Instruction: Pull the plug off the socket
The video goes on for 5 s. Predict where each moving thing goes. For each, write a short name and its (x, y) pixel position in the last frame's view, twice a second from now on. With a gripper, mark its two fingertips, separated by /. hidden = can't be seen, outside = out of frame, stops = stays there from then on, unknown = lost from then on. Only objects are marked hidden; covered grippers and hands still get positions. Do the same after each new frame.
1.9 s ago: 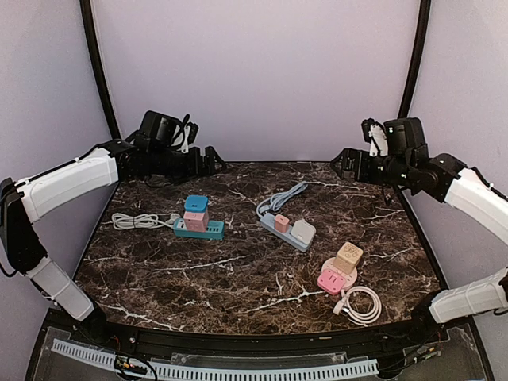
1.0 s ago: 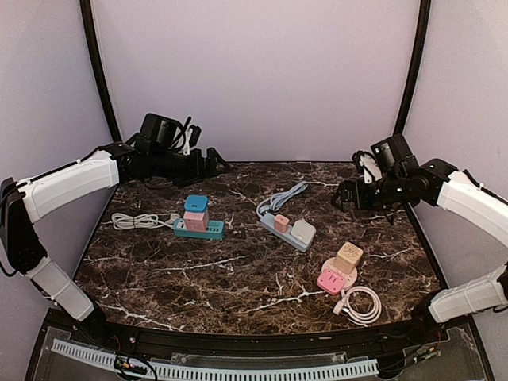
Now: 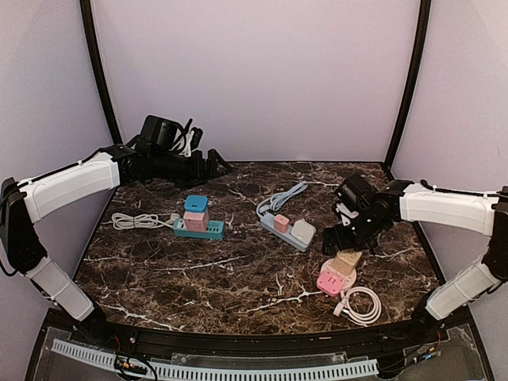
beige cube adapter: (347, 260) (343, 265) (340, 267) (336, 270) (317, 254) (303, 249) (299, 250) (295, 250) (295, 250) (284, 248) (274, 247)
flat pink plug adapter: (330, 283) (328, 290) (327, 292) (325, 297) (305, 279) (289, 273) (286, 274) (284, 275) (284, 275) (267, 267) (248, 259)
round pink socket with cord: (338, 275) (335, 281) (333, 283) (329, 286) (312, 270) (297, 265) (293, 266) (290, 266) (290, 266) (277, 262) (263, 258)
robot's left gripper: (207, 180)/(231, 170) (207, 184)/(231, 175) (208, 186)/(231, 177) (209, 186)/(232, 177) (210, 187)/(233, 177) (216, 190)/(236, 180) (220, 201)/(239, 189) (221, 202)/(241, 190) (221, 203)/(240, 191) (222, 204)/(241, 192) (232, 216)/(239, 208)
robot's right gripper: (323, 253)/(352, 248) (320, 263)/(349, 258) (322, 266)/(353, 263) (323, 274)/(347, 270) (305, 256)/(330, 257) (285, 249)/(317, 248) (284, 257)/(308, 247) (279, 249)/(303, 233) (281, 252)/(299, 236) (287, 253)/(300, 244) (260, 248)/(279, 244)

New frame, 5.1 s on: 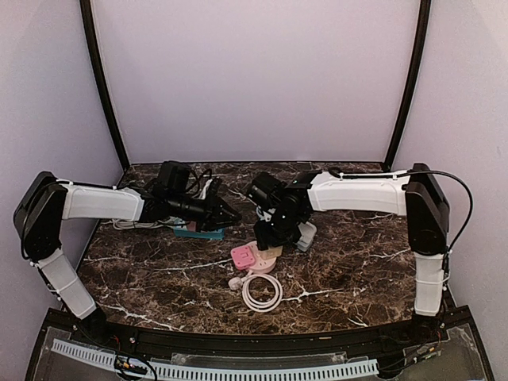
robot's left gripper: (238, 222)/(241, 218) (250, 242)/(251, 242) (247, 253)/(247, 253) (247, 253)/(247, 252) (247, 253)/(247, 253) (248, 253)/(248, 253) (249, 249)/(249, 249) (253, 244)/(253, 244) stops

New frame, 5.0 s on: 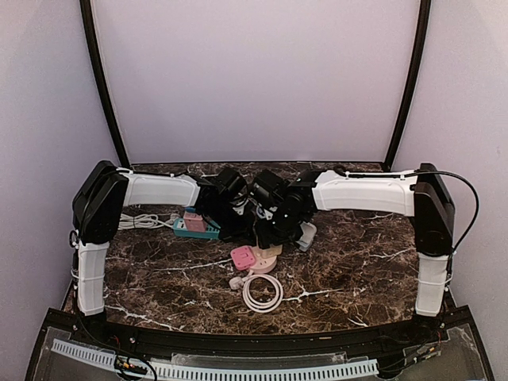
beige cube adapter: (271, 245) (272, 245) (270, 236) (296, 205) (333, 184) (332, 204) (332, 212) (332, 212) (340, 211) hidden (343, 212)
robot's left gripper: (254, 247)/(254, 247) (255, 247)/(255, 247) (256, 247)/(256, 247) (260, 239)/(260, 239) (258, 221)/(263, 220) (241, 229)/(247, 228) (235, 247)/(243, 245) (231, 255)/(240, 252) (231, 257)/(240, 253) (226, 260)/(236, 256) (230, 262)/(241, 255)
robot's right gripper: (261, 244)/(280, 240) (263, 244)/(281, 240) (262, 236)/(280, 233) (288, 204)/(306, 205) (329, 180)/(341, 188) (327, 199)/(338, 208) (327, 206)/(342, 218) (334, 202)/(353, 213) (335, 215)/(352, 224) (325, 216)/(341, 223) (265, 234)/(273, 234)

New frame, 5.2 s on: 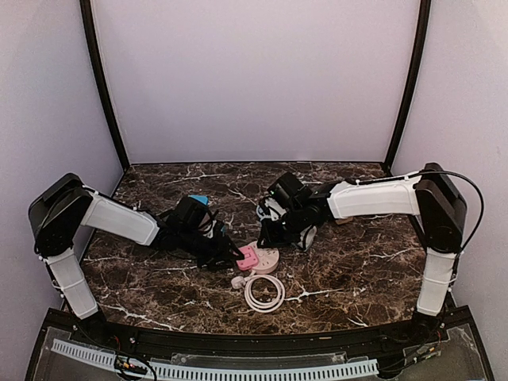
flat pink plug adapter: (247, 257) (248, 256) (250, 253) (249, 253) (249, 246) (239, 219) (213, 188) (175, 172) (163, 189) (160, 198) (164, 198)
robot's left gripper: (233, 265)/(243, 257) (240, 262)/(248, 255) (247, 253)/(249, 250) (246, 253)/(249, 249) (245, 251)/(247, 248) (244, 235)/(246, 232) (211, 183)/(215, 180) (168, 167)/(172, 166) (160, 184)/(164, 185) (159, 193)/(163, 194) (160, 189)/(171, 191)
robot's right gripper: (259, 245)/(264, 245) (263, 251)/(266, 251) (260, 251)/(263, 250) (260, 251)/(263, 251) (259, 250)/(261, 250) (259, 249)/(262, 248) (251, 218)/(257, 217) (265, 192)/(279, 191) (278, 197)/(293, 196) (281, 197)/(297, 196) (291, 198)/(307, 197)

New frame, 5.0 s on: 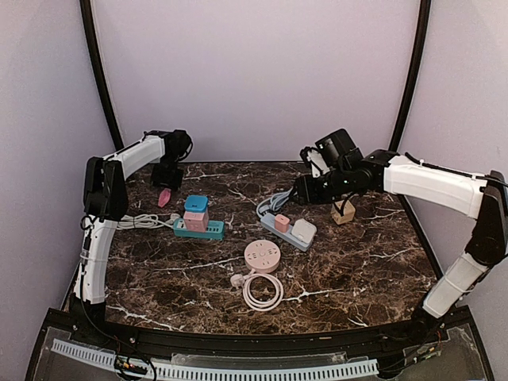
robot's left gripper: (160, 189)/(170, 191) (167, 182)/(180, 183) (207, 161)/(220, 159) (239, 194)/(252, 190) (262, 203)/(271, 197) (272, 214)/(280, 209) (273, 213)/(281, 208) (278, 212)/(284, 207) (284, 219)/(285, 218) (281, 227)/(282, 226) (271, 243)/(272, 242)
robot's right gripper: (290, 197)/(306, 197) (296, 202)/(317, 202) (295, 215)/(312, 215) (291, 228)/(304, 226) (291, 235)/(300, 233) (290, 239)/(307, 232) (293, 239)/(303, 233) (293, 236)/(297, 234) (291, 237)/(295, 235) (291, 237)/(296, 235) (292, 232)/(297, 230)

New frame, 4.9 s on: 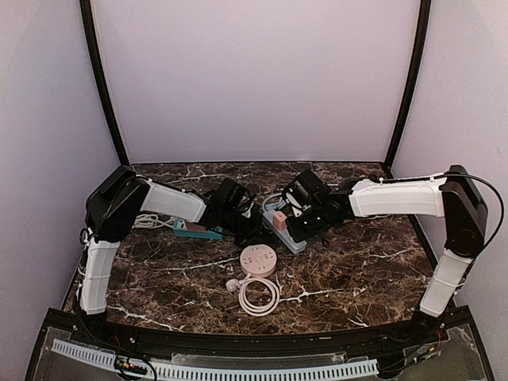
white square plug adapter: hidden hidden hidden hidden hidden hidden hidden (332, 221) (336, 235) (336, 243) (337, 247)
robot's left gripper: (273, 242)/(273, 242) (278, 224)/(278, 224) (289, 208)/(289, 208) (288, 217)/(288, 217) (284, 220)/(284, 220) (283, 220)/(283, 220) (283, 220)/(283, 220) (285, 214)/(285, 214) (288, 203)/(288, 202) (284, 204)/(284, 204) (281, 210)/(282, 210)
robot's right gripper: (292, 233)/(296, 231) (293, 233)/(297, 231) (293, 236)/(297, 234) (292, 235)/(297, 234) (293, 235)/(297, 233) (293, 234)/(297, 233) (291, 220)/(296, 218) (326, 219)/(331, 219) (333, 233)/(336, 234) (334, 237)/(340, 240) (332, 233)/(349, 240)

